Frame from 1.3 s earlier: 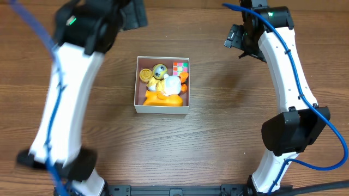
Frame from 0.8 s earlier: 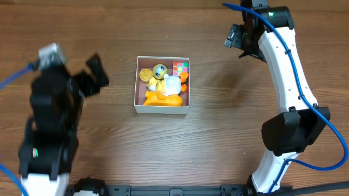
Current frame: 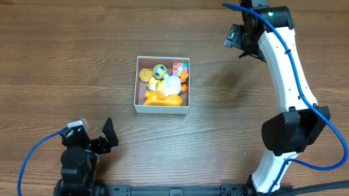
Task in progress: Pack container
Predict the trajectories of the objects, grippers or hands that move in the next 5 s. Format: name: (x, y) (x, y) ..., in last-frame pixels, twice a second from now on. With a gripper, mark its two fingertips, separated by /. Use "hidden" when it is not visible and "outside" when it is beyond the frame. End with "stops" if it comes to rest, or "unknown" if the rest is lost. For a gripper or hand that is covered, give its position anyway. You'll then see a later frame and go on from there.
robot's left gripper: (83, 126)/(109, 119) (86, 135)/(113, 129) stops
robot's right gripper: (234, 44)/(260, 55) (234, 44)/(260, 55) (234, 44)/(260, 55) (245, 34)/(274, 47) (273, 58)/(301, 75) (261, 95)/(283, 103) (248, 105)/(270, 112) (241, 111)/(264, 115) stops

